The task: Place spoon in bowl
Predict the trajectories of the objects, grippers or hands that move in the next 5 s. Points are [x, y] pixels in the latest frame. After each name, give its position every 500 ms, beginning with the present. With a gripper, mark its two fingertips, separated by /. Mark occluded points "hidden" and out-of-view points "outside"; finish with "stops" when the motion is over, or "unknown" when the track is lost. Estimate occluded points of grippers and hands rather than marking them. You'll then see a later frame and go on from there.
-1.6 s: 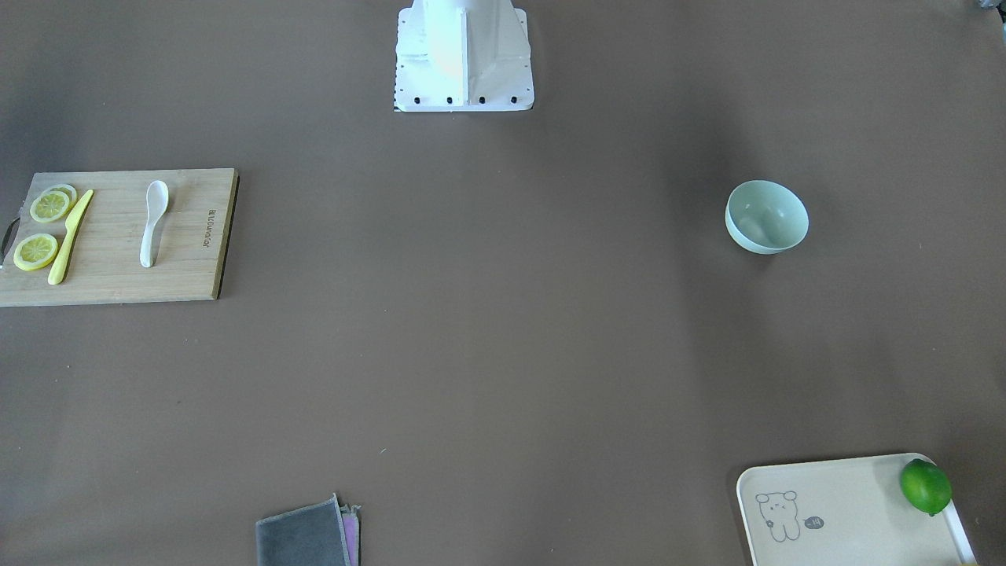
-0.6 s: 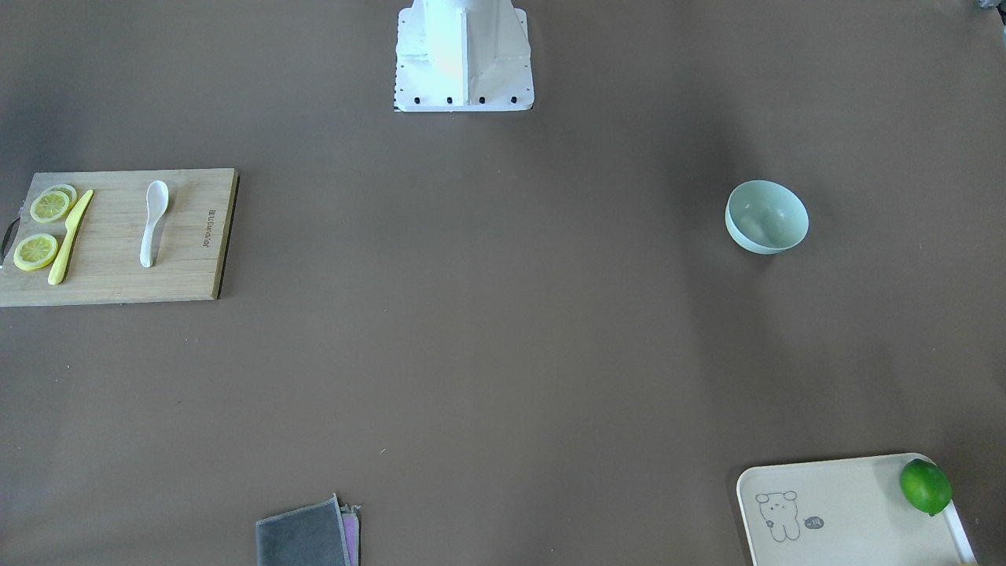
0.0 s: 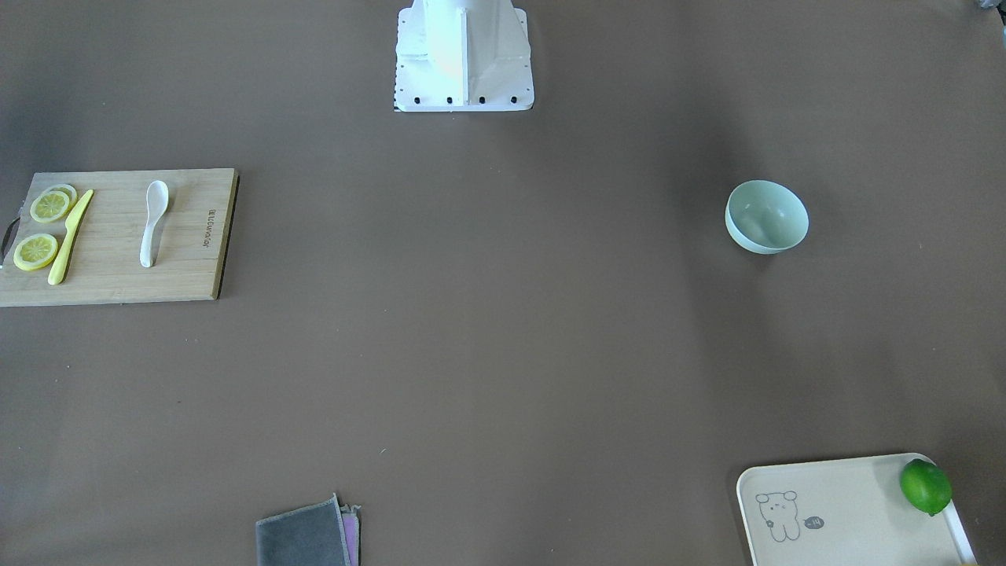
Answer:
pale green bowl: [767, 217] [767, 217] [767, 217] [767, 217] [767, 217] [767, 217] [767, 217] [767, 217] [767, 217] [759, 217] [734, 218]
robot's left gripper: outside outside outside outside/[1004, 195] outside/[998, 194] [969, 210]/[914, 199] [897, 213]/[845, 203] [849, 210]/[801, 201] [831, 217]/[791, 209] [818, 221]/[790, 214] [800, 220]/[797, 219]

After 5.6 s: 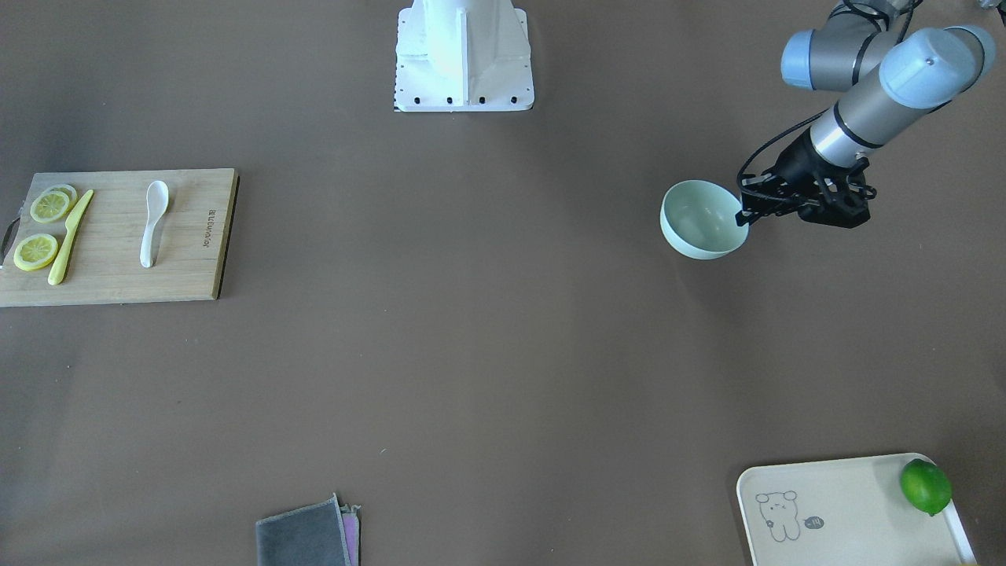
pale green bowl: [704, 219] [580, 221] [508, 218] [477, 210] stops
white spoon: [154, 219] [154, 219] [154, 219] [154, 219] [154, 219] [154, 219] [154, 219] [193, 229] [234, 240] [307, 237] [399, 226]
robot's left gripper: [742, 224]/[740, 223] [623, 226]/[621, 226] [531, 211]/[529, 211] [514, 207]/[513, 207] [509, 205]/[507, 205] [508, 204]/[506, 204] [509, 203]/[506, 203] [524, 194]/[489, 194] [583, 184]/[531, 180] [672, 196]/[619, 188] [731, 205]/[676, 194]
robot's right gripper: outside [80, 240]/[23, 250] [137, 234]/[84, 242] [167, 232]/[115, 238] [175, 232]/[128, 237] [174, 232]/[136, 236] [163, 234]/[146, 235] [161, 234]/[152, 235] [209, 254]/[200, 254] [344, 247]/[334, 247] [446, 228]/[436, 228]

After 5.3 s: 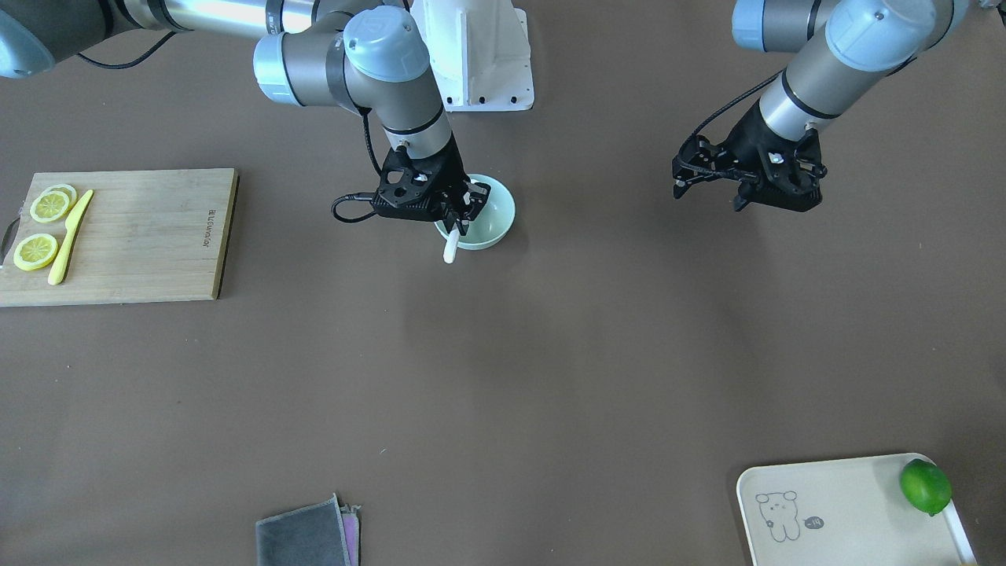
robot's left gripper: [732, 207]/[677, 195] [742, 213]/[687, 203] [816, 220]/[759, 208] [963, 216]/[901, 204] outside/[997, 188] outside/[1001, 186] outside/[997, 188] outside/[995, 187] stops
robot's right gripper: [465, 230]/[455, 229] [453, 234]/[412, 230] [309, 236]/[251, 236] [85, 235]/[19, 244] outside outside outside stops

